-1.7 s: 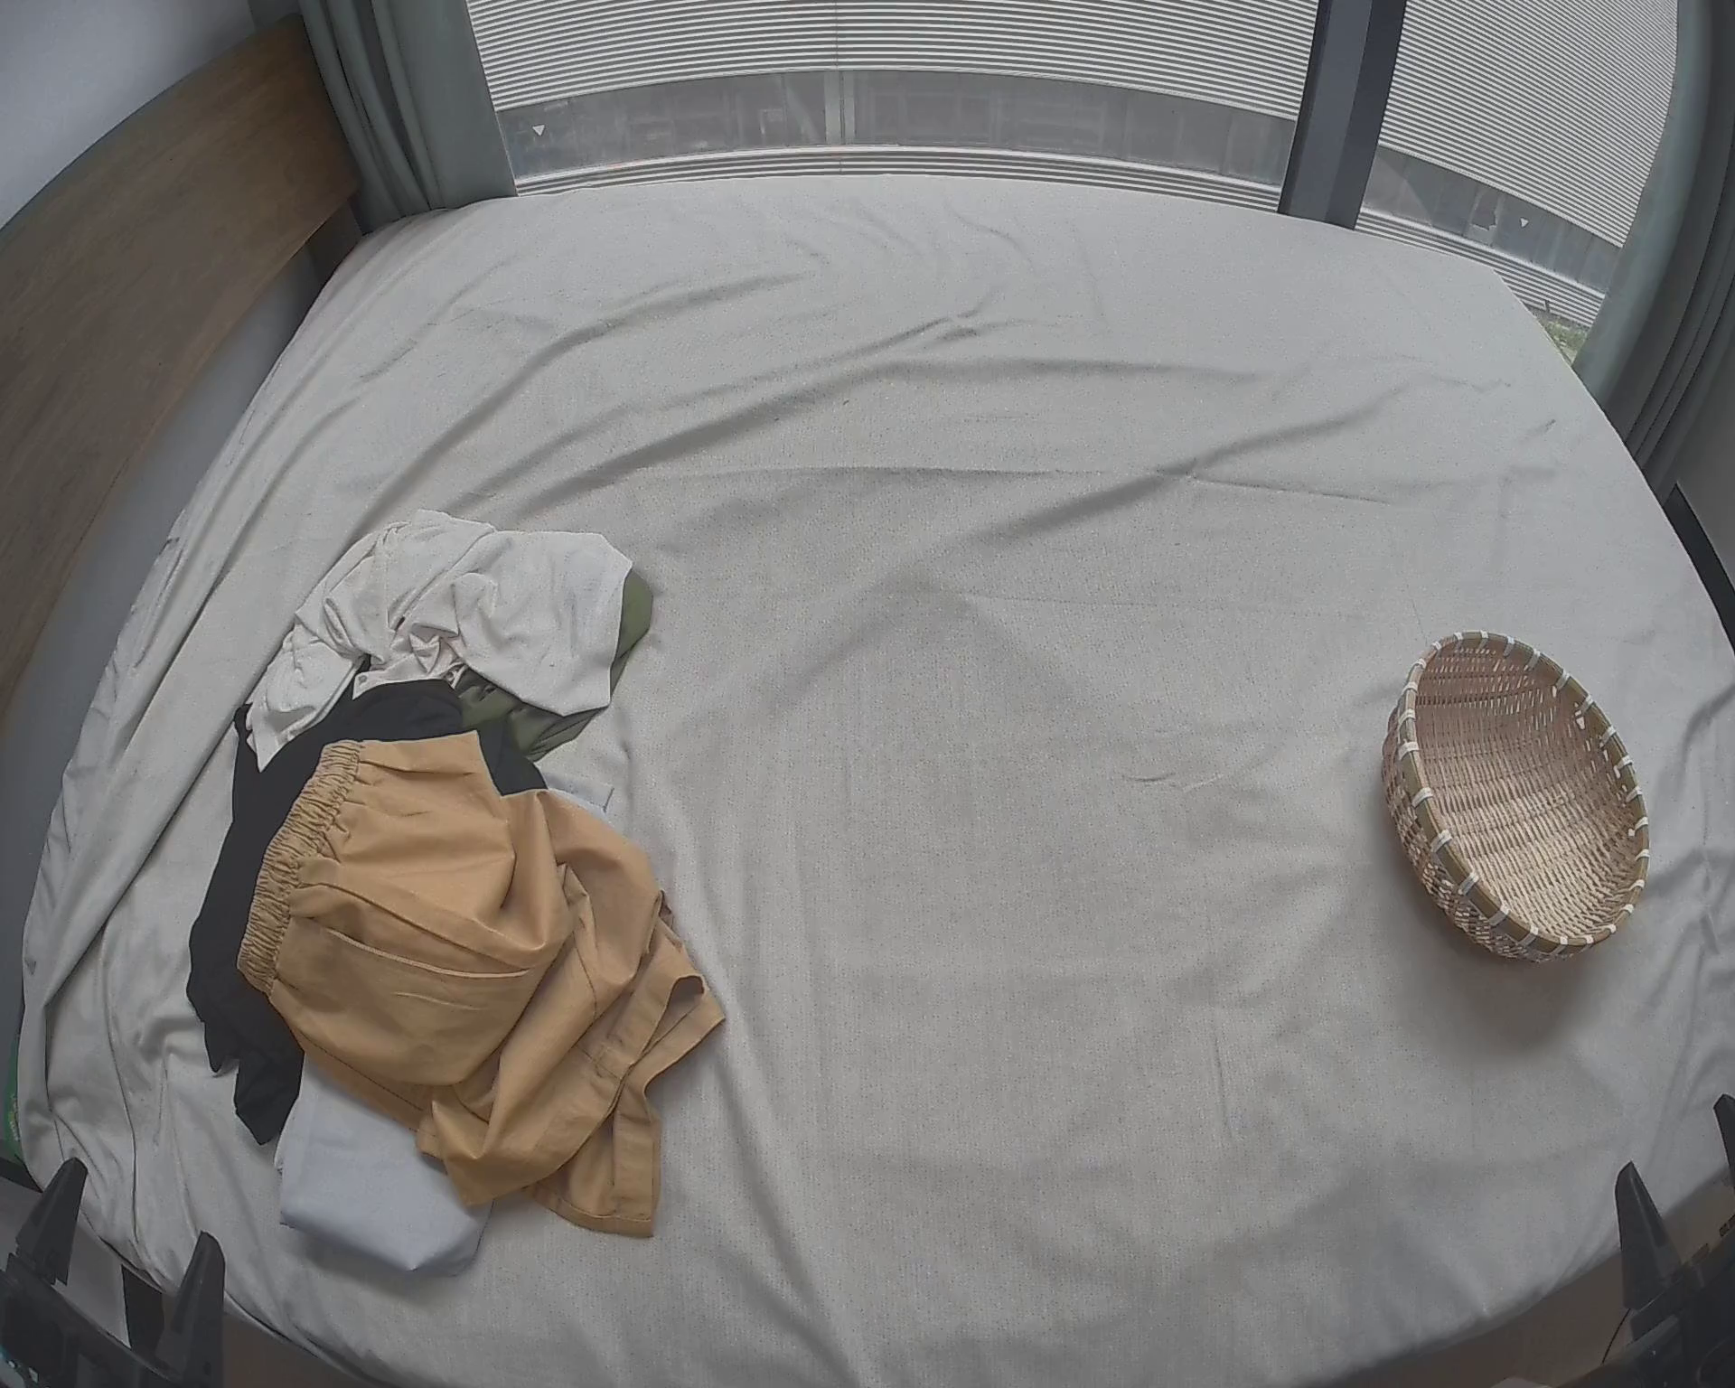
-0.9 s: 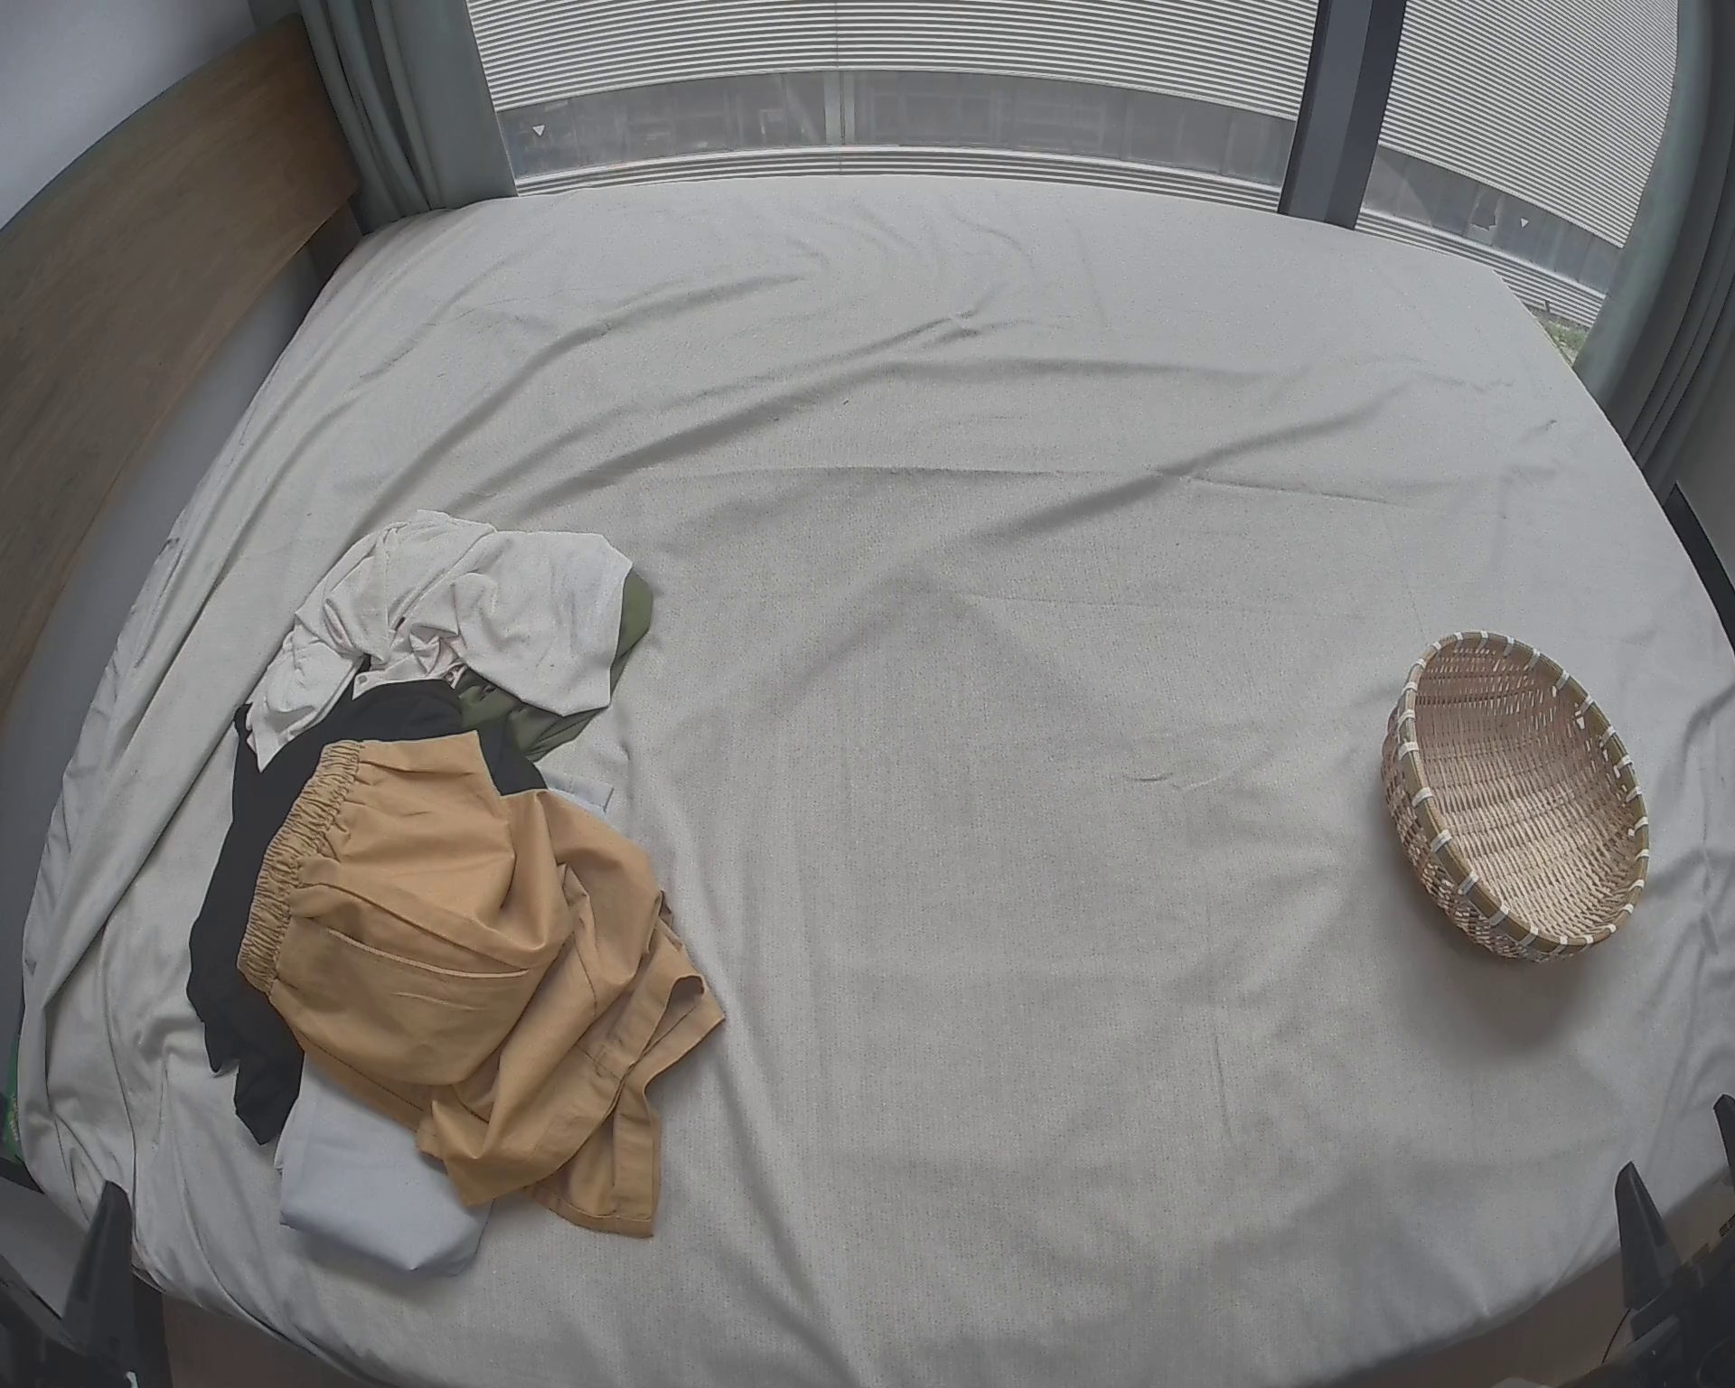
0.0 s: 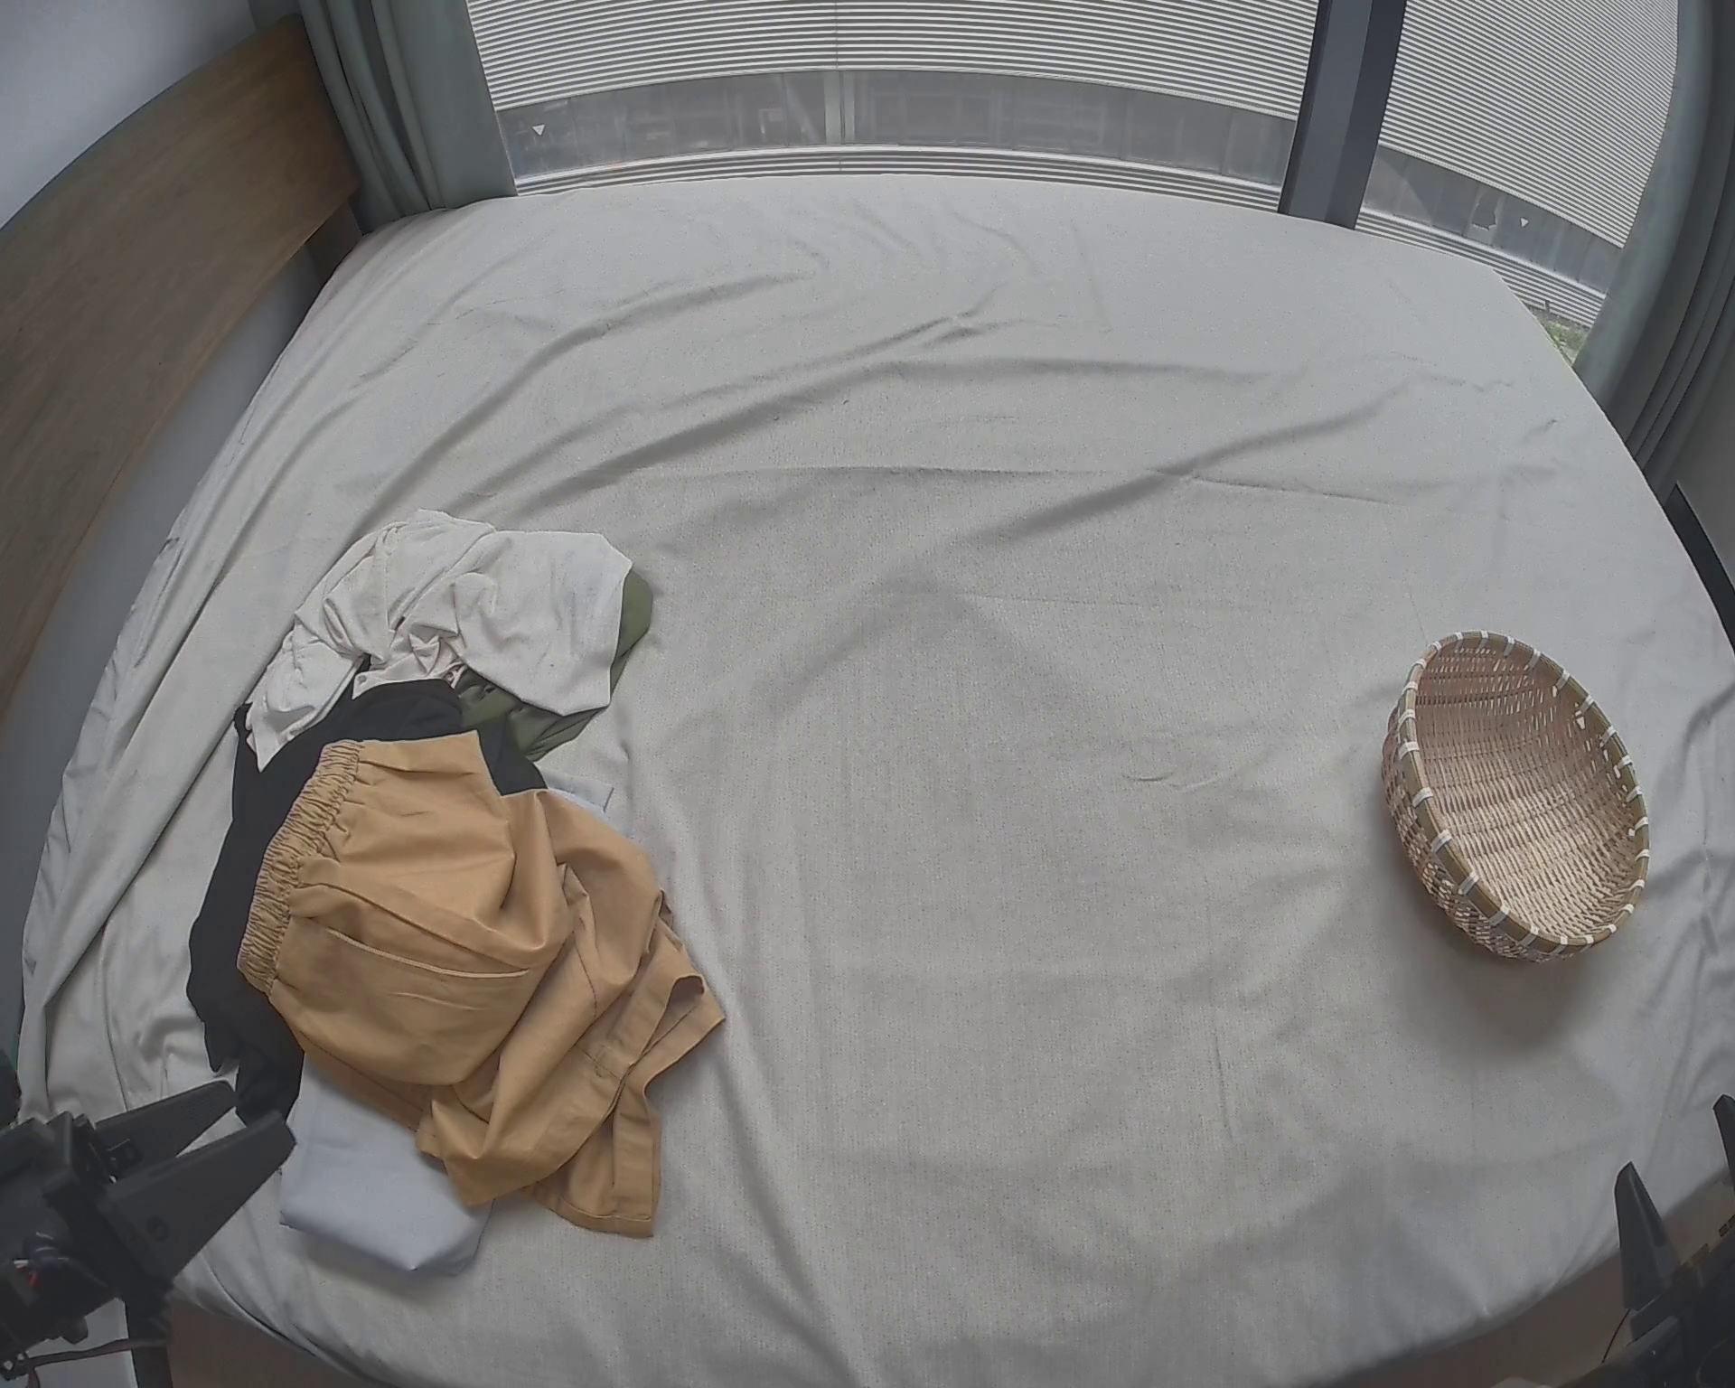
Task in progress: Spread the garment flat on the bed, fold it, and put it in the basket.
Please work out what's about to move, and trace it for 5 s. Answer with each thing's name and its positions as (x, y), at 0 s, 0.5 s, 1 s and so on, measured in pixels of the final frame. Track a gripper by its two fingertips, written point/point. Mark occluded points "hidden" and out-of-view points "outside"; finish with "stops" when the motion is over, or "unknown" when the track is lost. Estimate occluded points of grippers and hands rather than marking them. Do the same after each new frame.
robot's left gripper: (235, 1081)/(287, 1117) (350, 1125)/(423, 1119) (422, 1117)/(507, 1097) (471, 1166)/(563, 1140) (495, 1196)/(590, 1168) (515, 1213)/(611, 1186) (522, 1211)/(616, 1184) (531, 1170)/(624, 1144) (560, 1142)/(593, 1131) (595, 1147)/(603, 1145) (661, 1149)/(669, 1146)

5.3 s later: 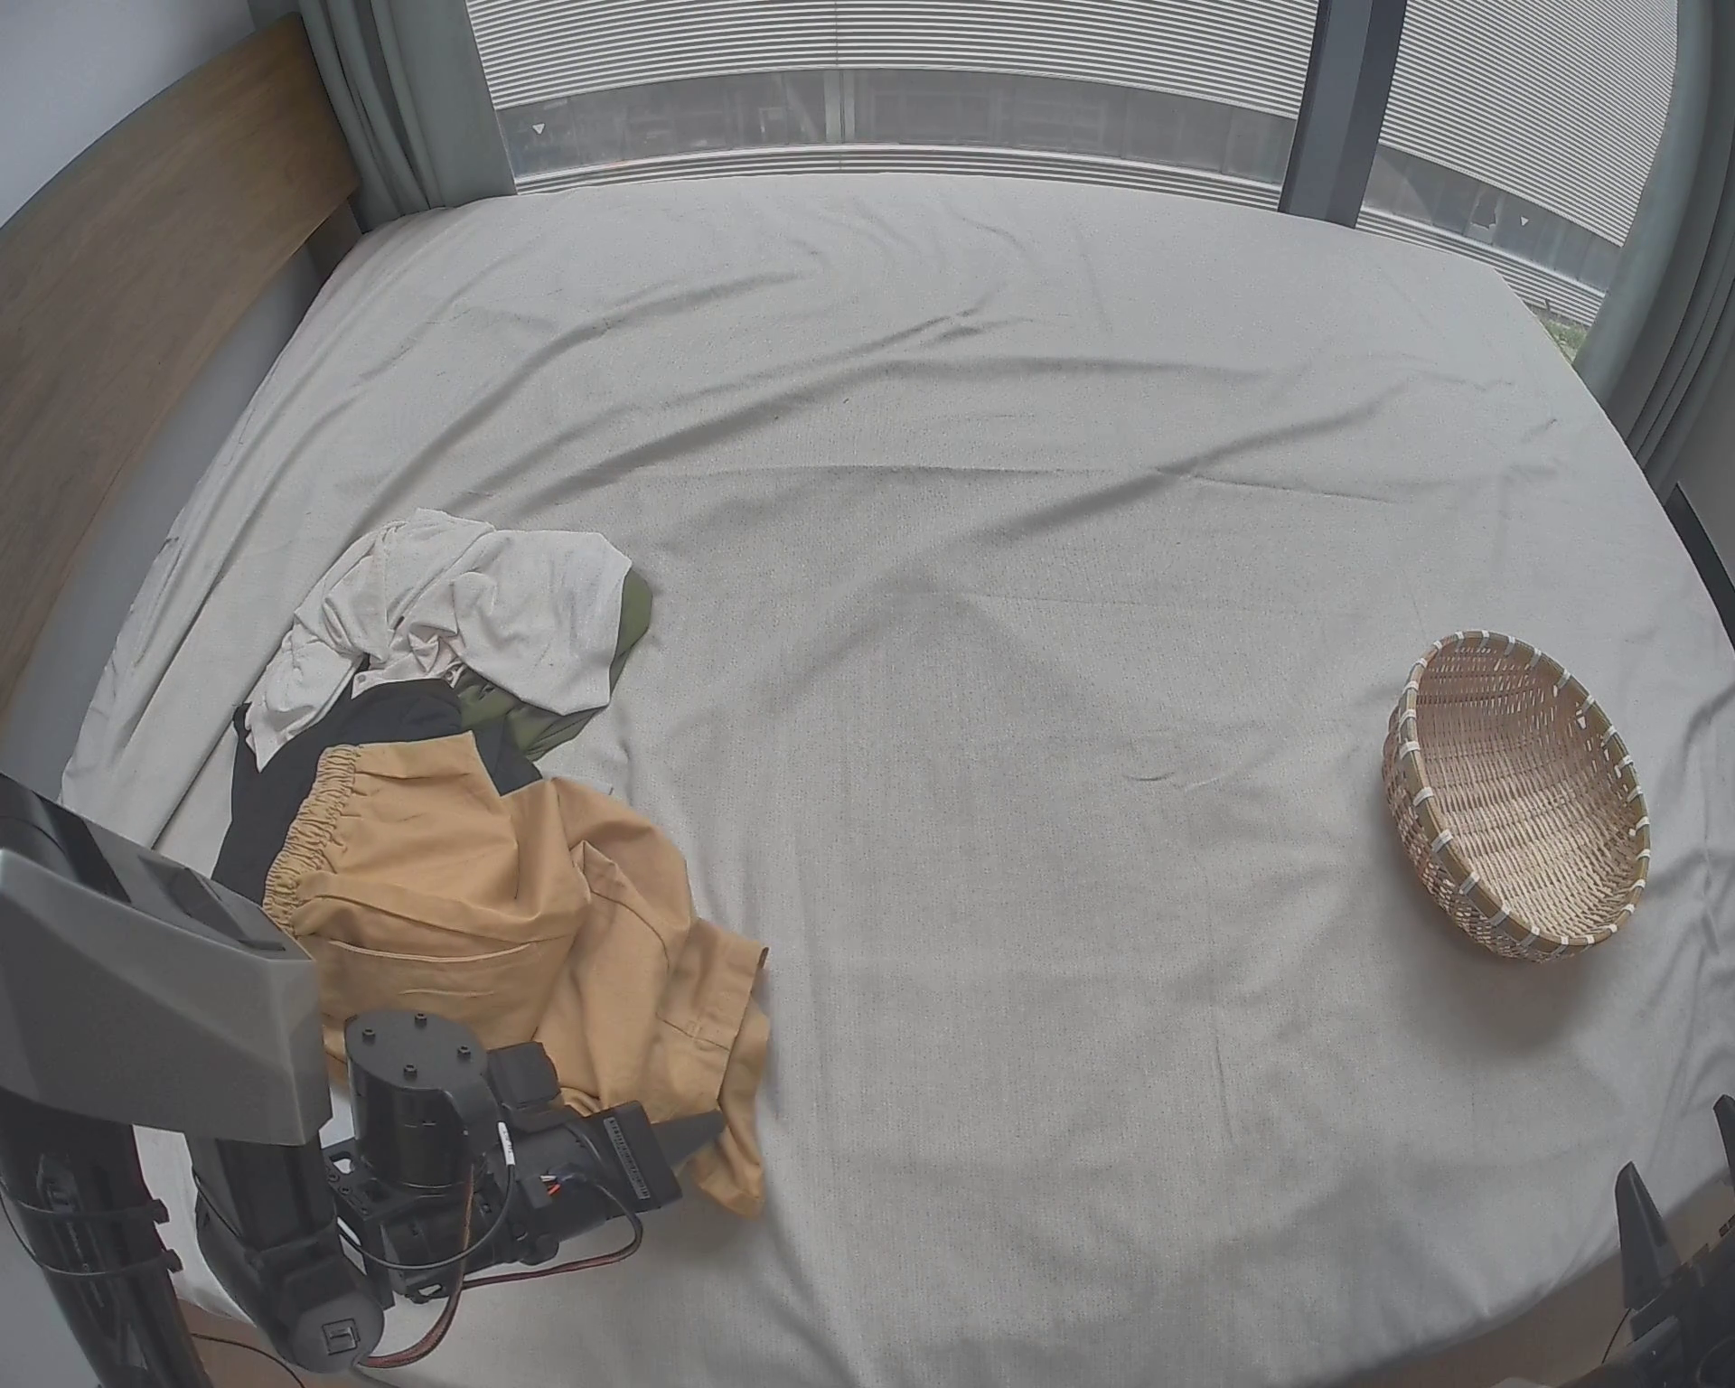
tan shorts: (518, 973) (583, 984) (670, 1000) (741, 1011) (813, 1023) (864, 1032) (918, 1040) (937, 1048) (947, 1058) (955, 1066) (957, 1068)
robot's left gripper: (718, 1121)/(727, 1119) (825, 1100)/(834, 1099) (929, 1068)/(939, 1067) (1036, 1066)/(1047, 1065) (1115, 1057)/(1126, 1056) (1180, 1062)/(1191, 1061) (1249, 1056)/(1260, 1055) (1240, 1071)/(1285, 1069) (1175, 1150)/(1308, 1155) (1122, 1193)/(1264, 1226) (974, 1147)/(1125, 1193)

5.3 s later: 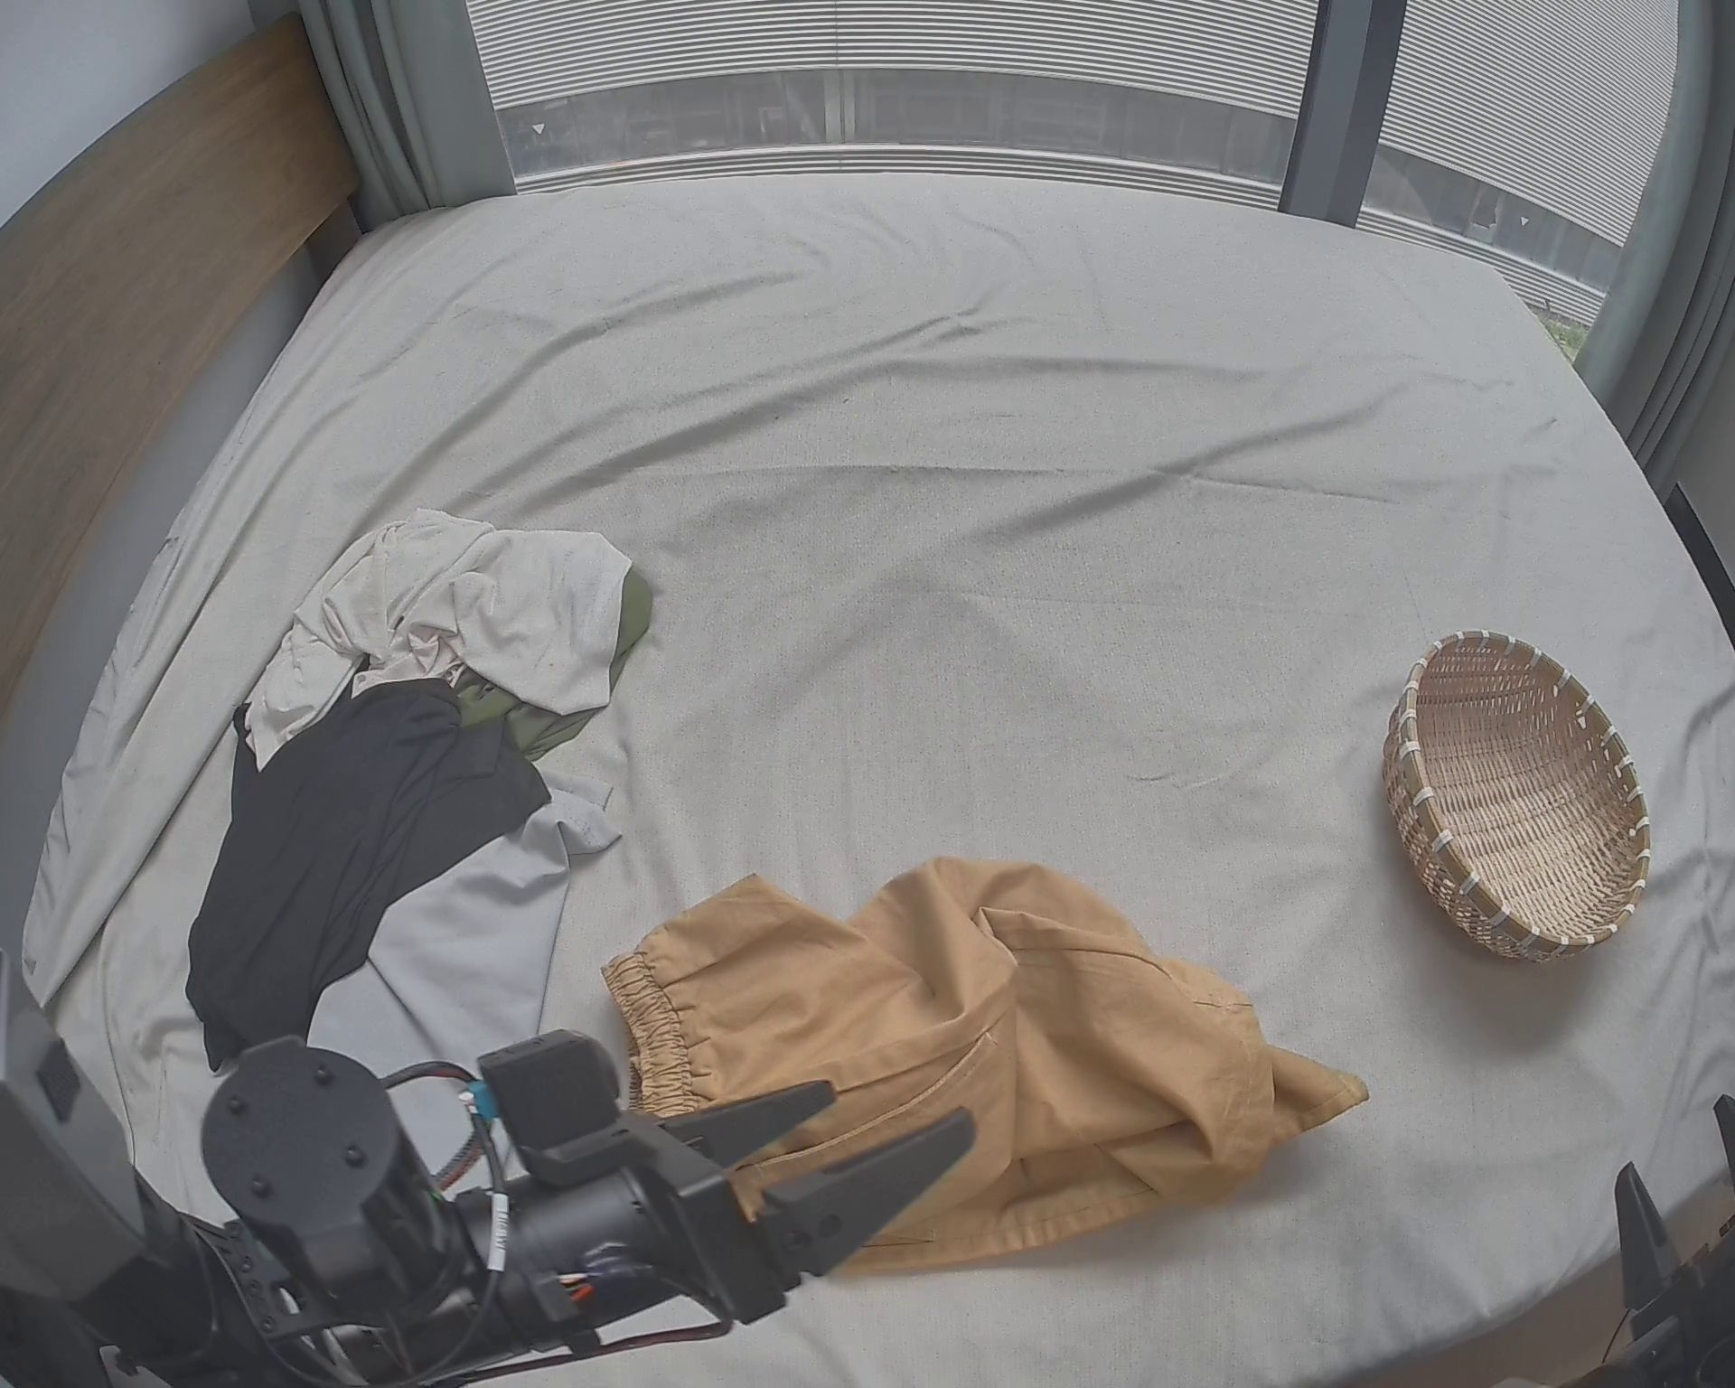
robot's left gripper: (812, 1088)/(947, 1125) (647, 1031)/(749, 1049) (585, 1073)/(690, 1069) (602, 1131)/(712, 1118) (645, 1138)/(756, 1124) (651, 1163)/(763, 1149) (684, 1178)/(799, 1168) (742, 1107)/(857, 1089) (737, 1131)/(857, 1127) (756, 1144)/(851, 1145) (792, 1069)/(799, 1069)

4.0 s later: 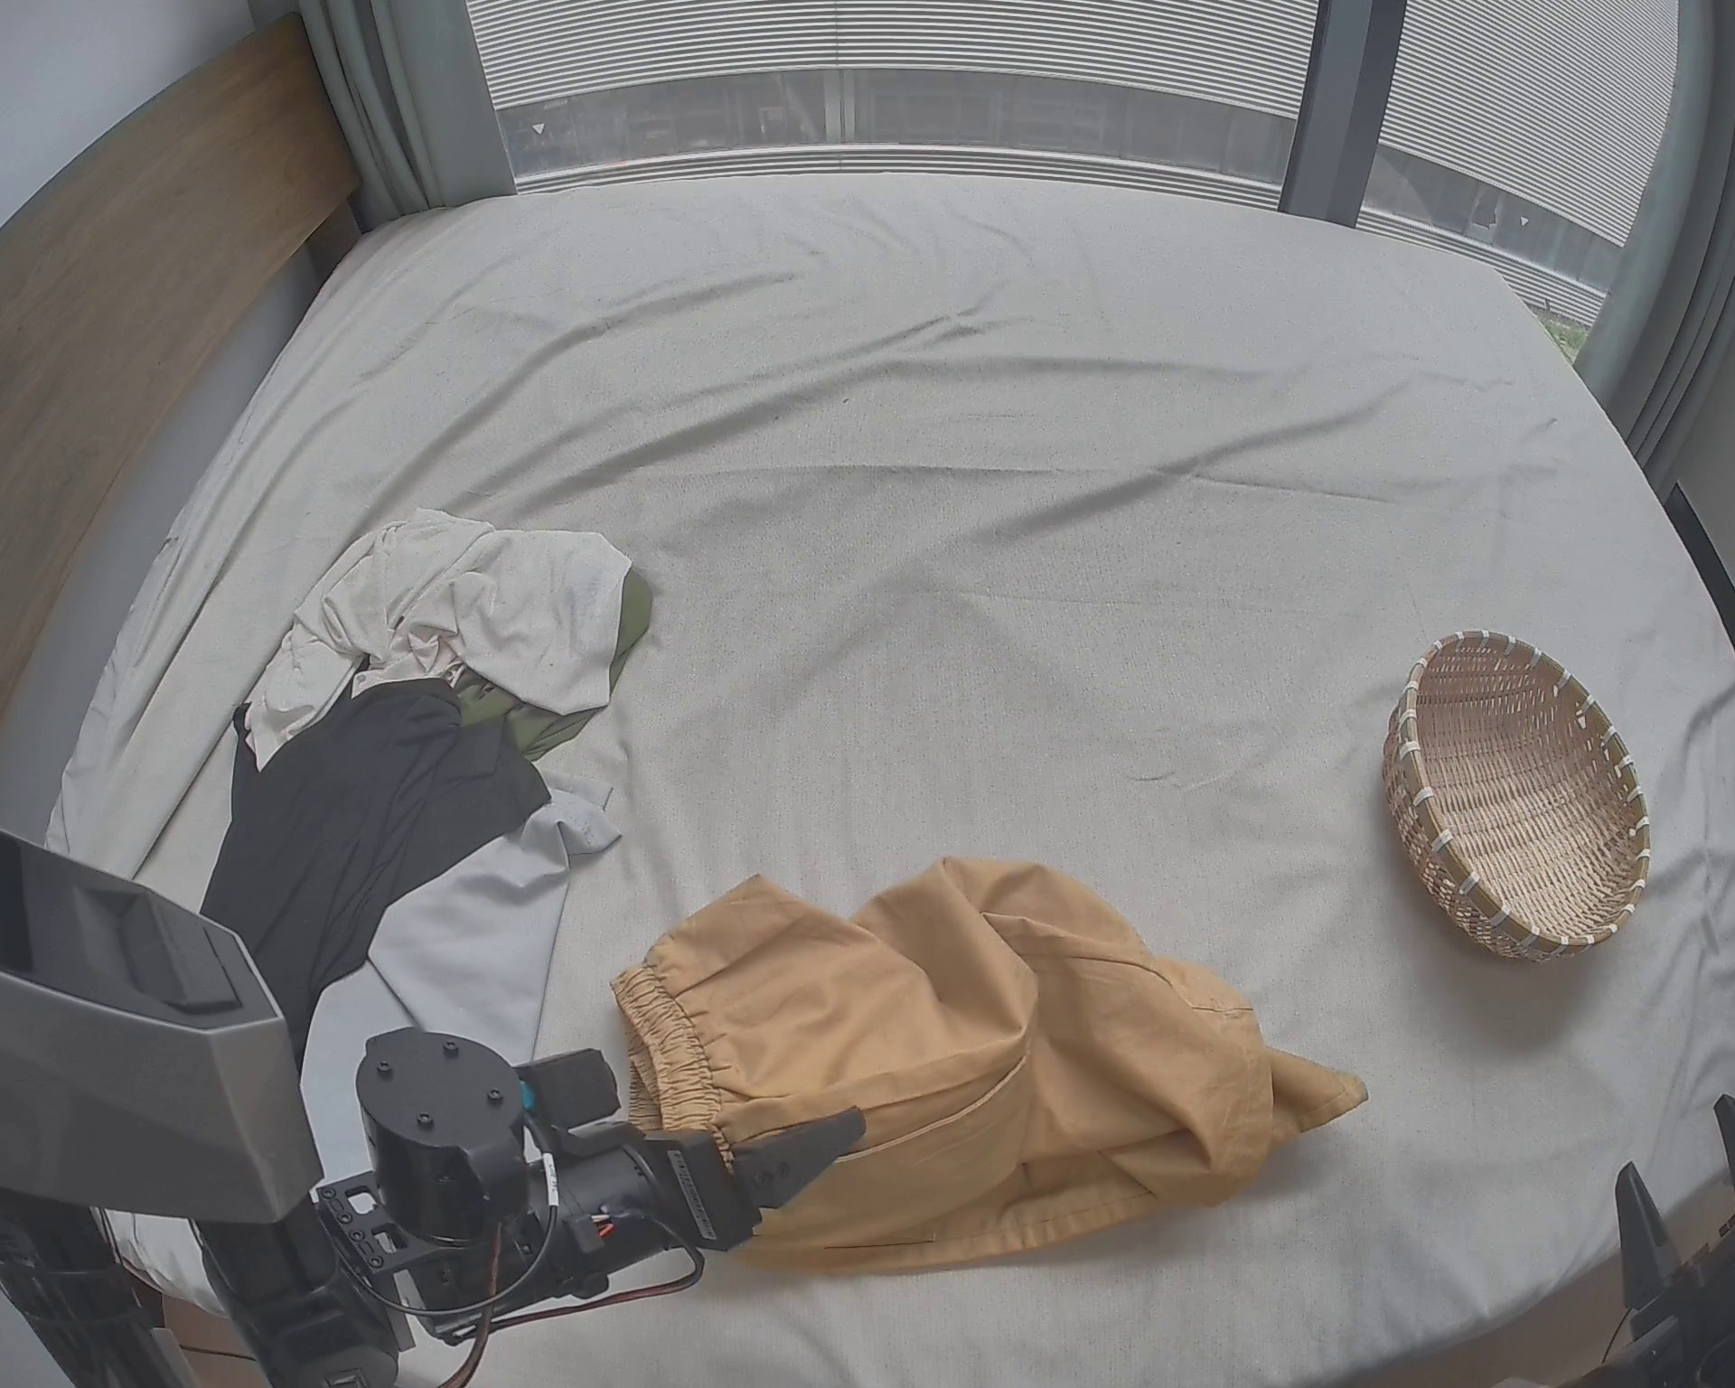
tan shorts: (960, 1068) (957, 1066) (954, 1064) (951, 1063) (922, 1026) stops
robot's left gripper: (737, 1131)/(857, 1127) (756, 1144)/(851, 1145) (792, 1069)/(799, 1069) (761, 923)/(766, 922) (662, 801)/(666, 800) (649, 797)/(653, 795) (654, 802)/(658, 801) (655, 805)/(659, 804) (656, 811)/(661, 810) (670, 828)/(674, 827) (671, 834)/(676, 833)
robot's right gripper: (1635, 1158)/(1725, 1095) (1635, 1158)/(1725, 1095) (1635, 1158)/(1725, 1095) (1635, 1158)/(1725, 1094) (1635, 1158)/(1725, 1095) (1700, 1102)/outside outside (1718, 791)/(1701, 707) (1472, 826)/(1505, 803) (1328, 930)/(1393, 937) (1272, 931)/(1336, 965)

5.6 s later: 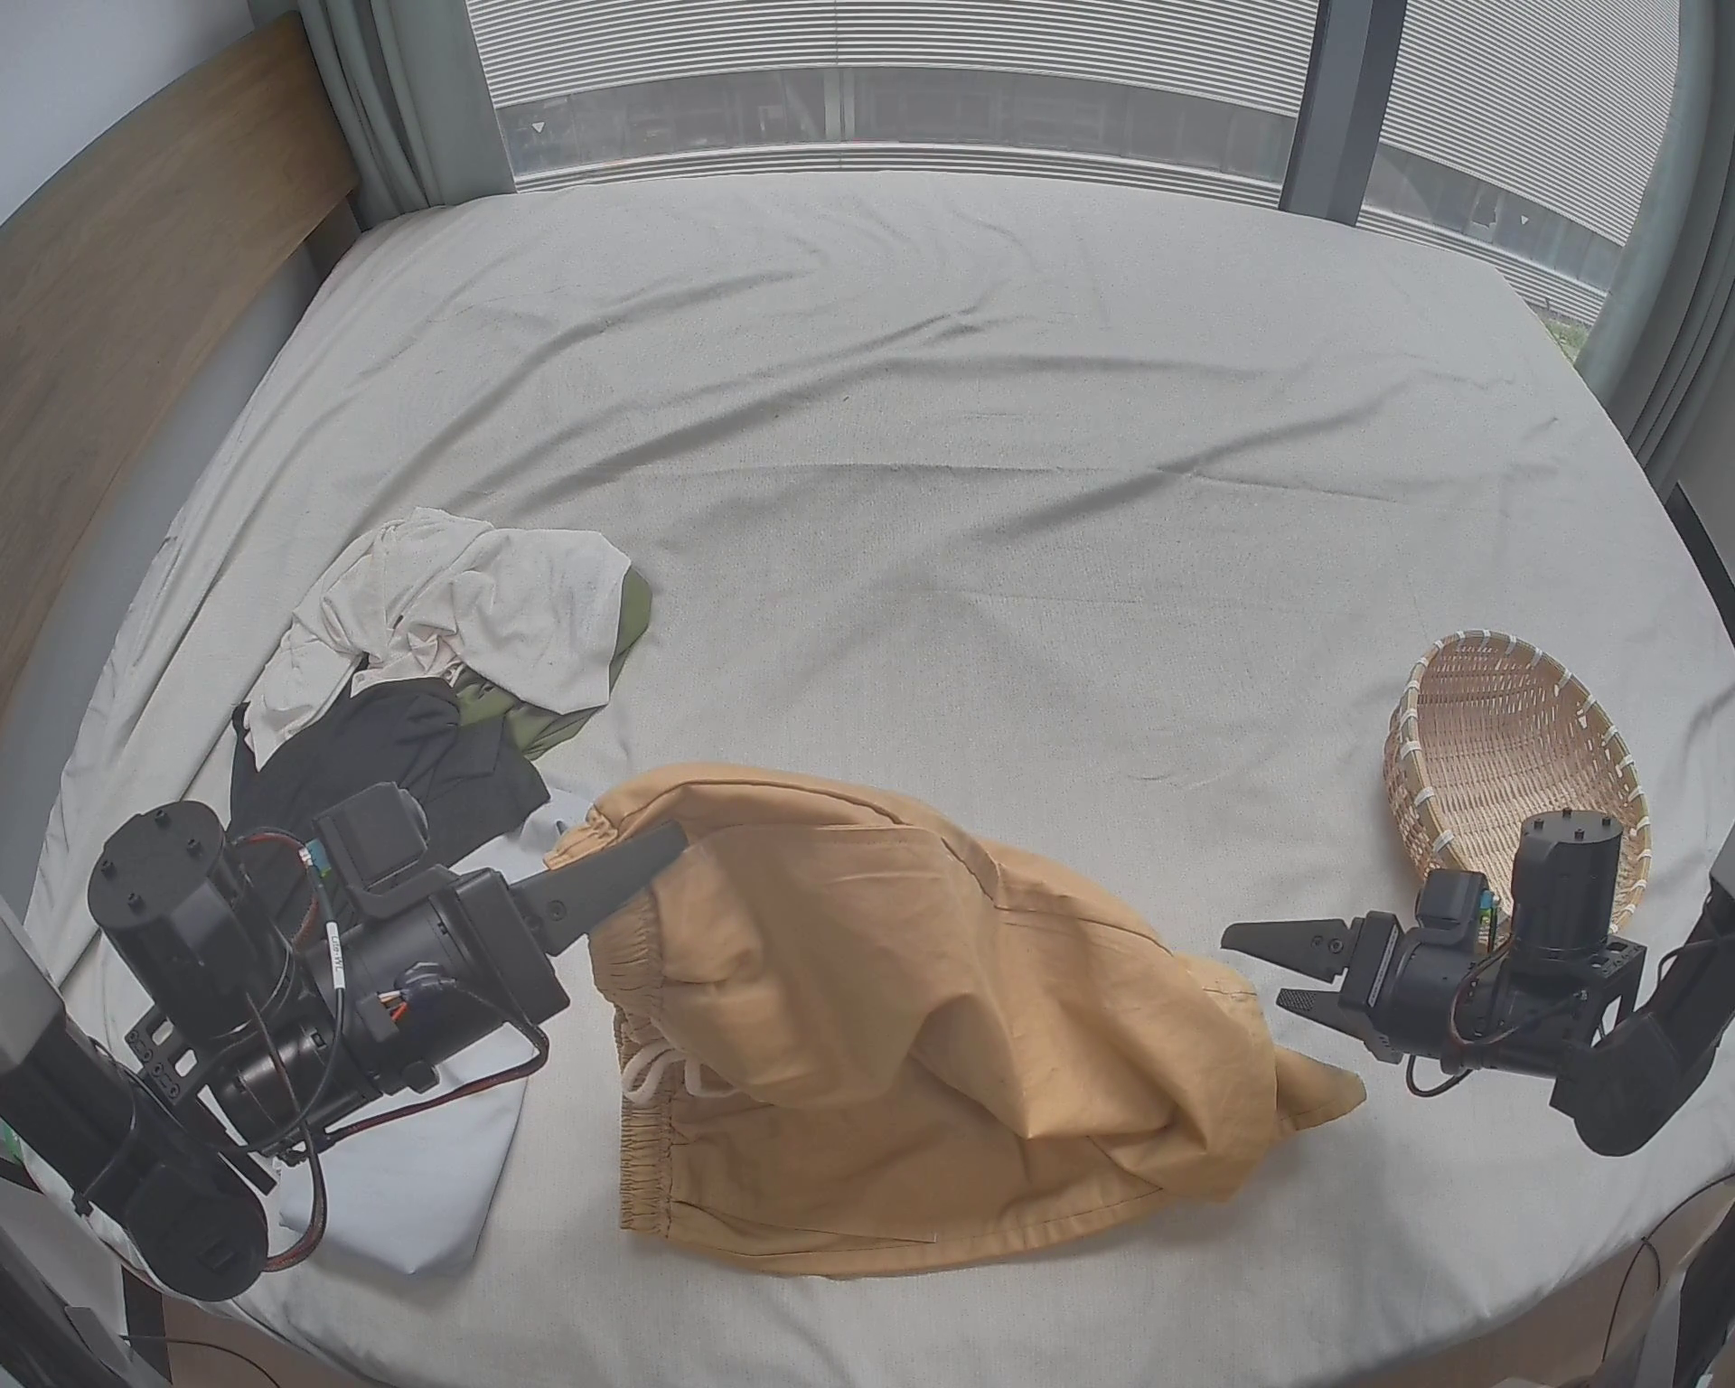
robot's left gripper: (671, 835)/(676, 833) (671, 837)/(676, 836) (671, 843)/(675, 843) (671, 844)/(676, 843) (670, 843)/(674, 842) (667, 841)/(672, 840) (669, 847)/(673, 846) (673, 858)/(678, 858) (681, 865)/(685, 864) stops
robot's right gripper: (1228, 931)/(1281, 988) (1184, 940)/(1231, 1004) (1189, 893)/(1222, 962) (1199, 934)/(1202, 940) (1264, 869)/(1265, 872) (1256, 981)/(1257, 983) (1231, 1032)/(1250, 1053) (1217, 969)/(1249, 1008) (1192, 953)/(1222, 987) (1198, 920)/(1219, 954) (1165, 956)/(1191, 987)

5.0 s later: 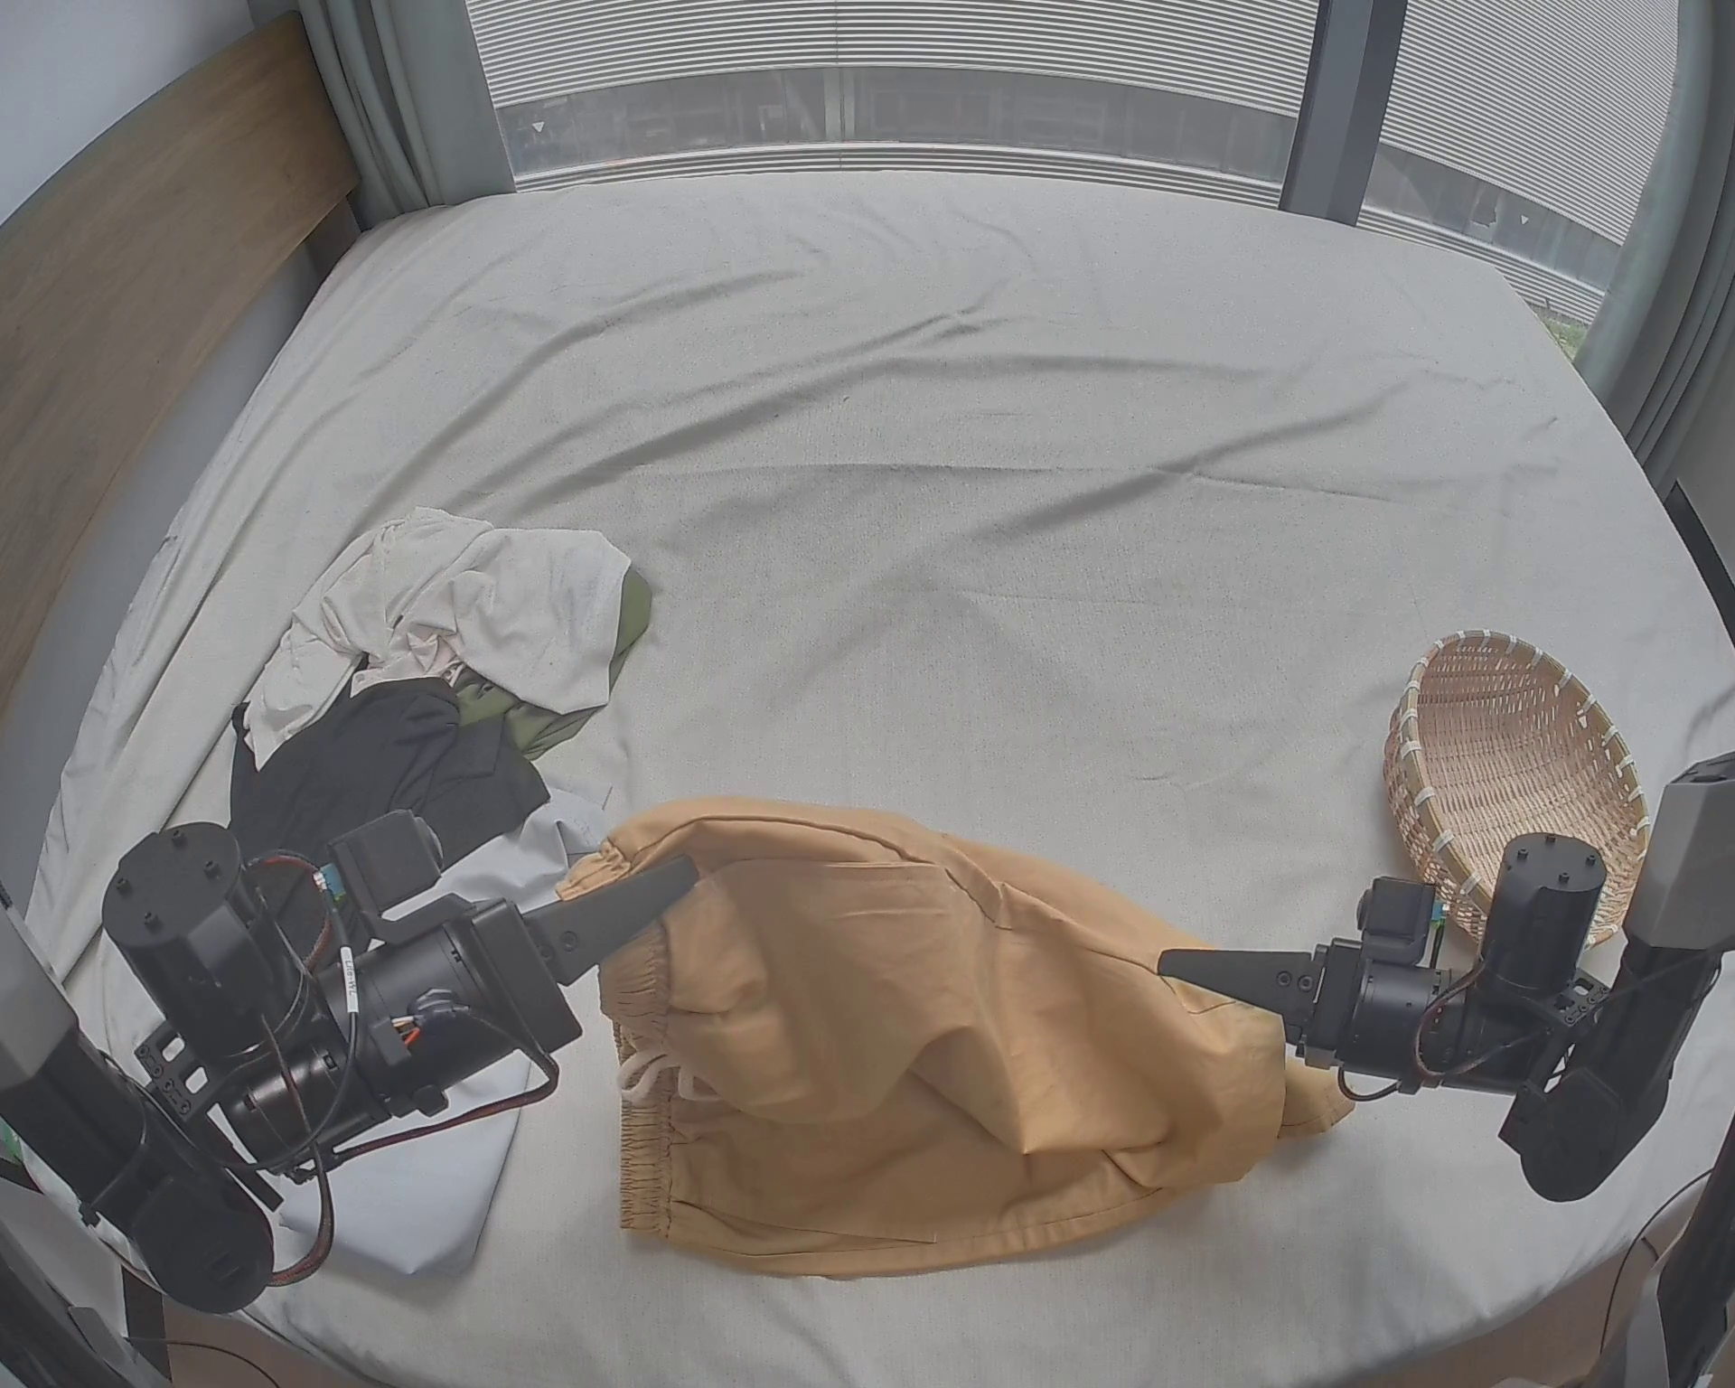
tan shorts: (930, 1036) (930, 1036) (937, 1020) (943, 1000) (948, 973) (951, 940) (949, 917) (946, 895) (943, 877) (940, 864) (937, 854)
robot's left gripper: (683, 869)/(688, 868) (682, 867)/(687, 867) (682, 854)/(687, 854) (679, 796)/(683, 795) (645, 765)/(650, 765) (604, 706)/(608, 705) (566, 698)/(570, 697) (538, 675)/(541, 674) (528, 636)/(531, 634) (548, 606)/(552, 604) (570, 592)/(574, 590)
robot's right gripper: (1165, 956)/(1191, 987) (1174, 950)/(1187, 965) (1225, 893)/(1226, 895) (1275, 827)/(1275, 828) (1333, 745)/(1333, 746) (1382, 689)/(1382, 690) (1421, 647)/(1421, 648) (1447, 628)/(1447, 629) (1447, 623)/(1447, 625) (1416, 576)/(1416, 578) (1367, 554)/(1367, 556)

